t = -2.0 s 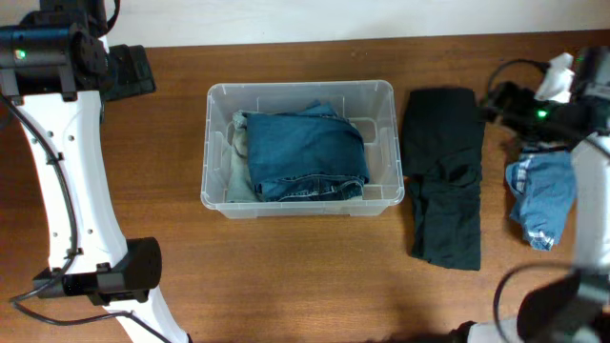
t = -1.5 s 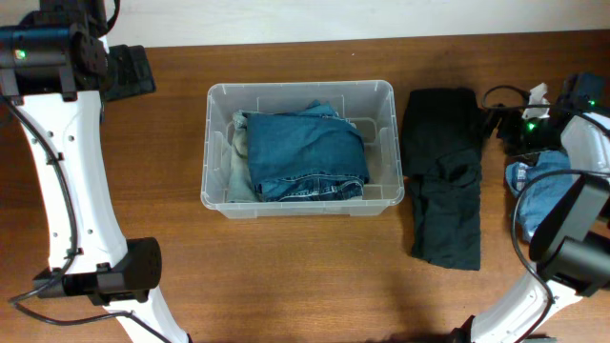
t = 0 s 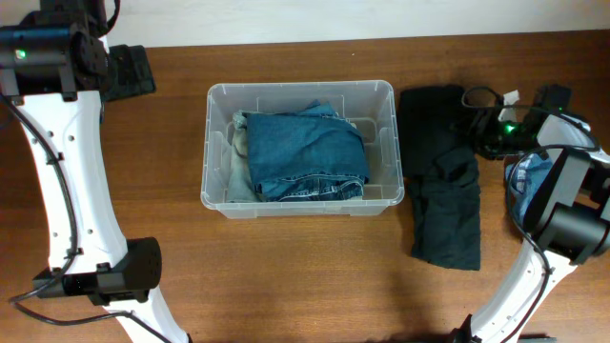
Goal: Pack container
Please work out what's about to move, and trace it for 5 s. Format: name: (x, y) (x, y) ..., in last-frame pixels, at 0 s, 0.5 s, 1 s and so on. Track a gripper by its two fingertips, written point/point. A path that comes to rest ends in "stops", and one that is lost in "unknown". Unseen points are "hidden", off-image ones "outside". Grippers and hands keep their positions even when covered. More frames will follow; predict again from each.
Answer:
folded black garment: (437, 130) (437, 130) (465, 107) (435, 81) (423, 107) (424, 128) (440, 139) (442, 127) (444, 115) (383, 114) (285, 121)
dark charcoal garment: (446, 212) (446, 212) (457, 187) (444, 151) (447, 177) (448, 193) stops
robot's right gripper: (449, 128)/(459, 141) (451, 138)/(452, 139) (466, 95)/(466, 96) (443, 69)/(443, 69) (441, 67)/(442, 68) (443, 67)/(443, 67) (444, 92)/(475, 111) (415, 131)/(439, 143) (428, 124)/(429, 125) (412, 64)/(412, 64) (285, 93)/(285, 93)

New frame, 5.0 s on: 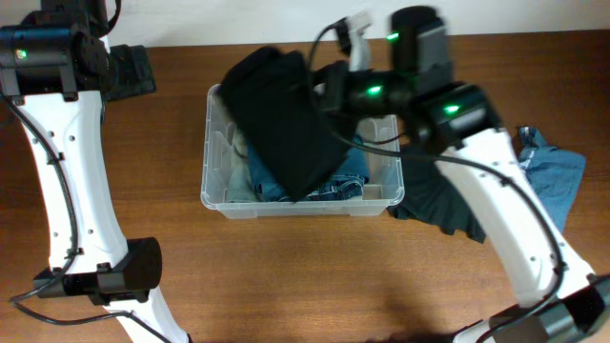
folded black garment: (286, 120) (278, 134) (270, 147) (282, 144) (275, 147) (274, 149) stops
dark charcoal garment: (447, 193) (447, 193) (447, 193) (447, 193) (447, 193) (447, 193) (447, 193) (447, 193) (447, 189) (445, 160) (443, 131)
robot's right gripper: (289, 92)/(289, 92) (275, 93)/(275, 93) (263, 133)/(263, 133) (304, 130)/(312, 137) (303, 102)/(314, 108) (259, 146)/(264, 146) (254, 150)/(265, 149) (439, 83)/(459, 104) (476, 169)/(506, 201) (434, 177)/(462, 200) (422, 172)/(423, 173)

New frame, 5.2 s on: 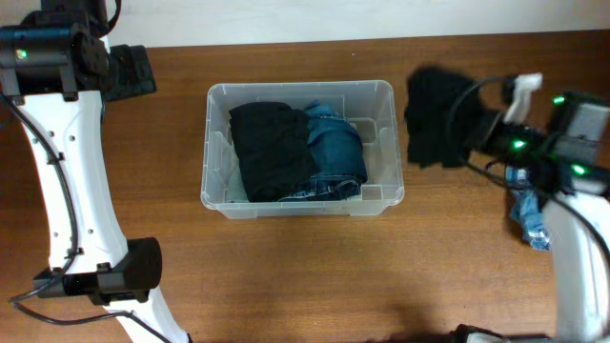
dark charcoal garment: (442, 117) (398, 129) (354, 140) (336, 145) (344, 144) (350, 143) stops
blue garment with plaid trim: (544, 188) (544, 188) (544, 188) (544, 188) (544, 188) (544, 188) (544, 188) (536, 181) (511, 166) (392, 142) (317, 137)
robot's right gripper: (445, 112)/(446, 112) (362, 119)/(362, 119) (339, 144)/(349, 145) (377, 88)/(397, 88) (317, 151)/(319, 151) (408, 89)/(448, 103) (562, 154)/(587, 192) (535, 182)/(560, 214) (522, 181)/(522, 182) (396, 104)/(396, 104) (276, 153)/(276, 153)

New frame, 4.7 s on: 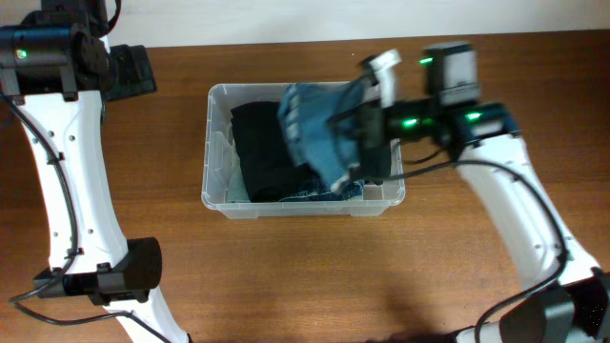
blue garment with plaid trim: (322, 131) (314, 141) (306, 151) stops
robot's right gripper: (320, 130)/(320, 129) (287, 141)/(287, 141) (305, 166)/(323, 164) (296, 125)/(325, 120) (293, 148)/(318, 147) (358, 107)/(410, 98) (441, 91)/(505, 93) (423, 142)/(481, 136) (473, 184)/(546, 170) (438, 223)/(493, 215) (423, 237)/(471, 229)

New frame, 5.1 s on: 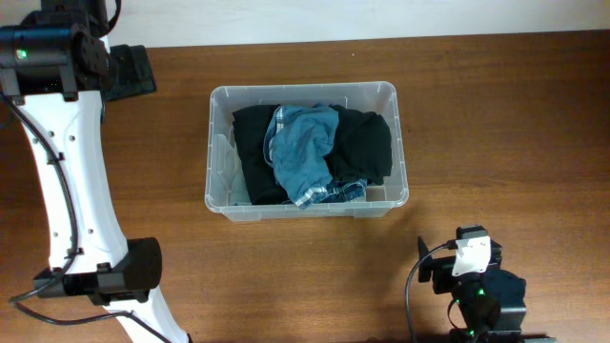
robot's left gripper: (77, 94)/(138, 81) (77, 94)/(138, 81) (77, 95)/(138, 81) (115, 71)/(175, 70) (123, 193)/(182, 194) (148, 229)/(201, 229) (140, 231)/(193, 227) stops

